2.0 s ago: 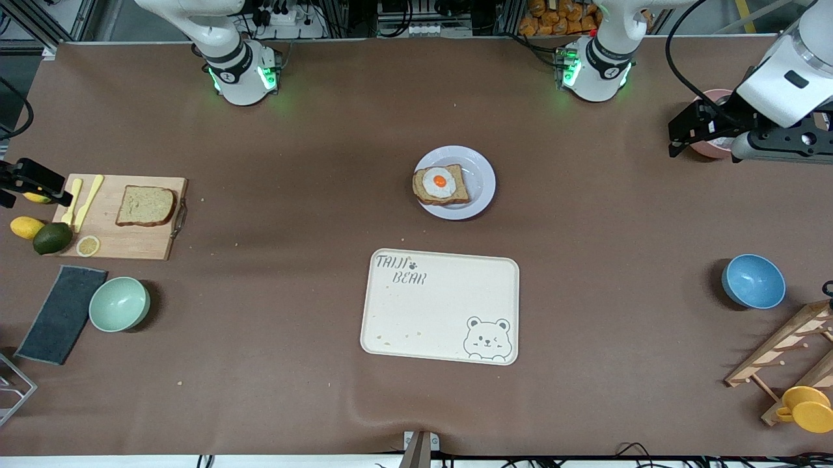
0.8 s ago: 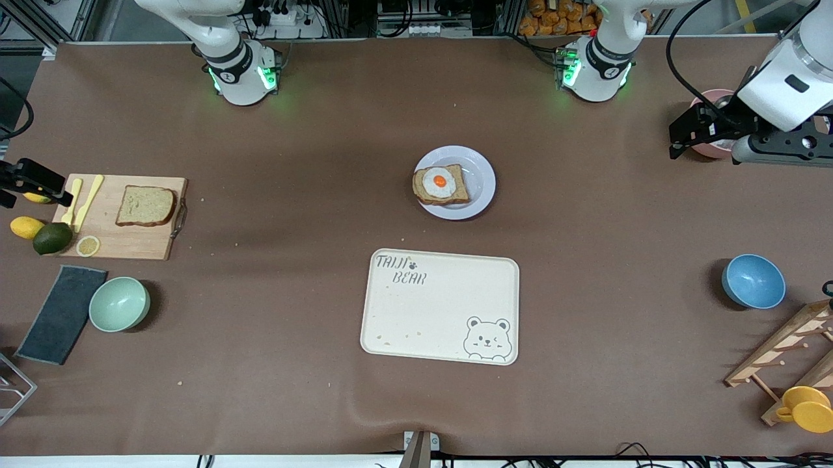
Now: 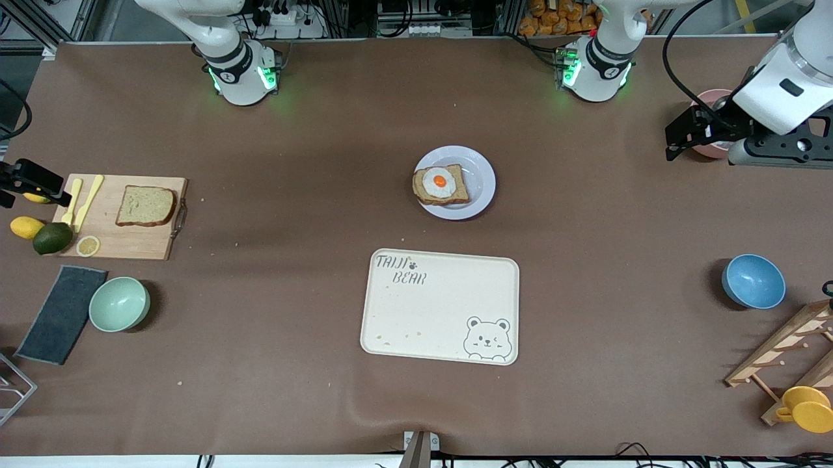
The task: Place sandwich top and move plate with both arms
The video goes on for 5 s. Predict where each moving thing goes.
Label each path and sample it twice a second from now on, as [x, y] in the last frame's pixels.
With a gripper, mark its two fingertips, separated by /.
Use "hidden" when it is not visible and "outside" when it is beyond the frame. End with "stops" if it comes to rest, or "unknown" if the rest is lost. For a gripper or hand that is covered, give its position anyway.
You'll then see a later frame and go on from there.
robot's left gripper: [670, 156]/[726, 160] [666, 158]/[722, 162] [665, 159]/[719, 162] [664, 160]/[718, 163] [663, 161]/[717, 165] [663, 161]/[717, 165] [663, 162]/[717, 165] [662, 162]/[716, 166] [644, 165]/[695, 171] [639, 166]/[690, 172] [646, 168]/[698, 173]
robot's right gripper: [14, 203]/[67, 202] [19, 203]/[71, 202] [61, 214]/[107, 212] [67, 208]/[107, 209] [66, 201]/[98, 200] [80, 207]/[101, 205] [94, 209]/[110, 208] [107, 209]/[119, 209] [117, 211]/[124, 210] [122, 211]/[122, 211] [128, 211]/[129, 210]

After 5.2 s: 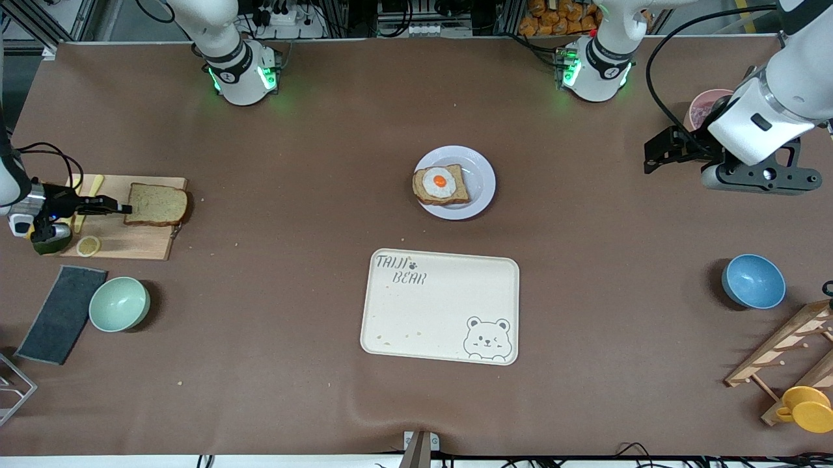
plain bread slice: [156, 204] [177, 210] [235, 211] [322, 194] [395, 175] [436, 172] [447, 177] stops
robot's left gripper: [647, 169]/[699, 174] [649, 170]/[701, 175] [649, 170]/[701, 175] [649, 170]/[701, 175] [650, 170]/[702, 175] [652, 171]/[704, 175] [652, 171]/[703, 175] [649, 171]/[701, 176] [648, 171]/[700, 177] [623, 187]/[669, 193] [586, 201]/[624, 205]
robot's right gripper: [129, 209]/[129, 209] [137, 211]/[138, 211] [204, 222]/[204, 222] [288, 194]/[289, 194] [388, 168]/[389, 168] [416, 168]/[418, 168] [426, 170]/[427, 170] [421, 174]/[438, 176] [376, 165]/[407, 174] [291, 170]/[326, 183] [230, 187]/[266, 200]

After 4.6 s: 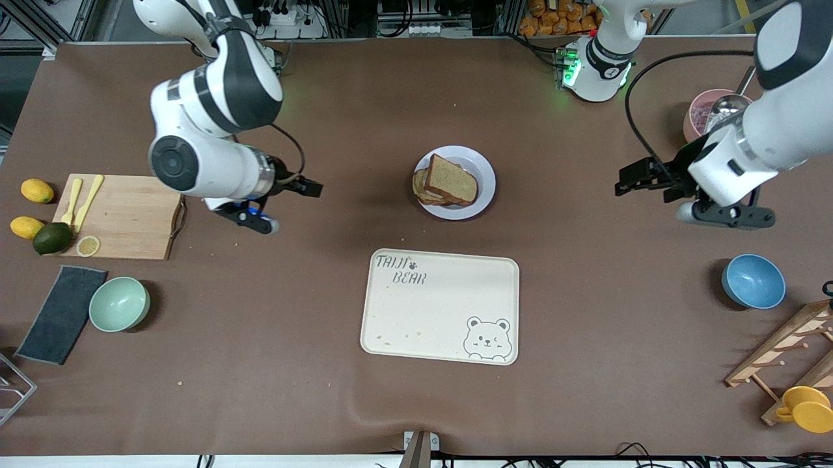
plain bread slice: [450, 181] [450, 181] [450, 181] [450, 181] [450, 181] [450, 181] [450, 181] [450, 178] [450, 182] [452, 203] [459, 235]
white round plate: [454, 182] [454, 182] [454, 182] [454, 182] [454, 182] [454, 182] [454, 182] [453, 181] [453, 186] [454, 205] [460, 234]
bread slice with fried egg: [441, 185] [441, 185] [441, 185] [441, 185] [441, 185] [441, 185] [441, 185] [440, 184] [439, 189] [439, 210] [446, 243]
robot's left gripper: [619, 190]/[663, 196] [583, 202]/[620, 206] [546, 202]/[576, 205] [519, 197]/[542, 205] [496, 182]/[516, 192] [487, 175]/[503, 187] [476, 174]/[490, 185] [479, 178]/[481, 180] [478, 180]/[479, 181] [482, 195]/[483, 196] [487, 221]/[488, 221]
robot's right gripper: [283, 172]/[318, 185] [220, 190]/[256, 202] [120, 221]/[154, 223] [46, 245]/[81, 239] [50, 188]/[94, 189] [64, 191]/[109, 192] [33, 205]/[80, 209] [33, 207]/[87, 209] [27, 203]/[81, 206] [20, 199]/[75, 202] [21, 195]/[77, 197]

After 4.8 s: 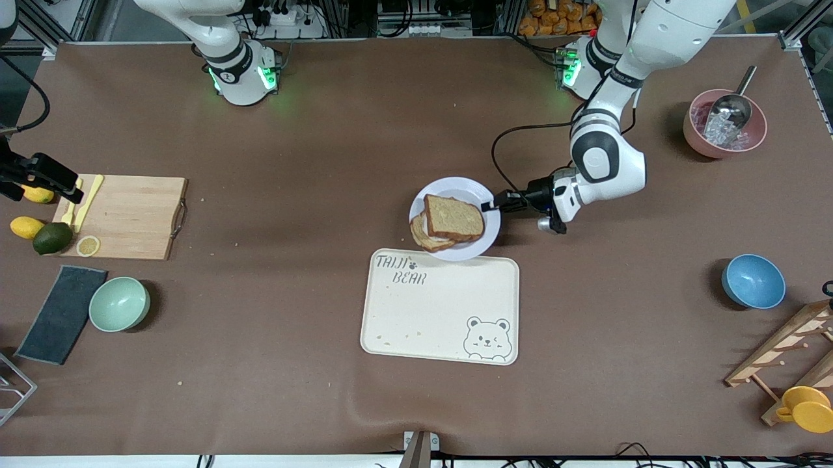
plain bread slice: [453, 218] [466, 257] [479, 295] [486, 325] [485, 343] [468, 339] [459, 327] [452, 311] stops
white round plate: [454, 218] [467, 255] [479, 291] [486, 320] [485, 338] [469, 333] [460, 322] [454, 307] stops
bread slice with fried egg: [440, 226] [454, 265] [468, 305] [476, 336] [476, 353] [460, 349] [451, 337] [446, 322] stops
robot's left gripper: [481, 208]/[483, 209] [496, 240]/[497, 240] [505, 269]/[506, 268] [509, 296]/[510, 295] [504, 311]/[505, 309] [494, 312]/[495, 310] [468, 291]/[469, 289] [467, 278]/[469, 277] [474, 281]/[485, 272] [503, 293]/[522, 284] [545, 316]/[569, 311]
robot's right gripper: [23, 196]/[78, 199] [19, 194]/[74, 197] [16, 194]/[71, 197] [12, 193]/[68, 196] [9, 191]/[65, 195] [8, 191]/[64, 195] [3, 190]/[58, 194] stops

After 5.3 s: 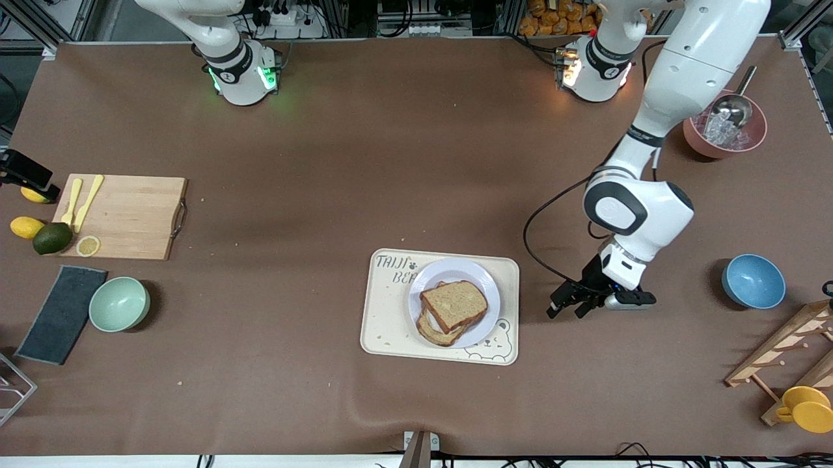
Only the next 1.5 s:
robot's left gripper: [551, 317]/[576, 316] [584, 303]/[611, 310] [631, 276]/[666, 281] [661, 215]/[710, 217]

